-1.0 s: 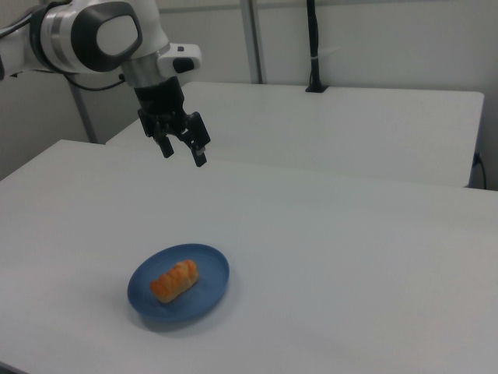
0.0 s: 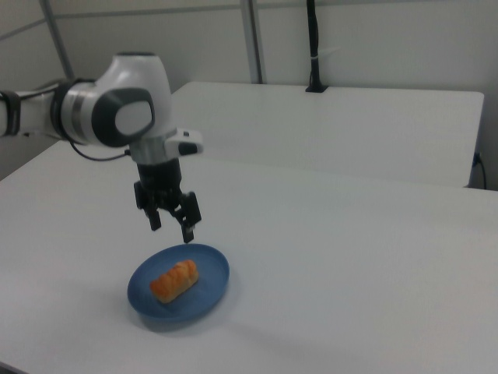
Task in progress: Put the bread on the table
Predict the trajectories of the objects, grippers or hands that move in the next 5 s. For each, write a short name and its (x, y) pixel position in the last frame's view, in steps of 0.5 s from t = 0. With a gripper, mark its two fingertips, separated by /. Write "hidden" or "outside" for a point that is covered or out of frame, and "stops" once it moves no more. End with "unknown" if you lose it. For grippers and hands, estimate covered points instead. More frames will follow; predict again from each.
golden bread roll: (174, 281) (174, 281) (174, 271) (173, 247) (173, 224) (139, 203) (89, 184) (62, 195) (59, 238) (58, 254) (58, 254)
gripper: (190, 241)/(160, 230) (188, 275)/(161, 262) (185, 287)/(167, 276) (179, 283)/(175, 280) (180, 239)/(177, 238) (173, 195)/(170, 194) (116, 175)/(112, 174) (55, 198)/(50, 197) (63, 261)/(51, 258) (75, 257)/(53, 252) (83, 225)/(60, 219)

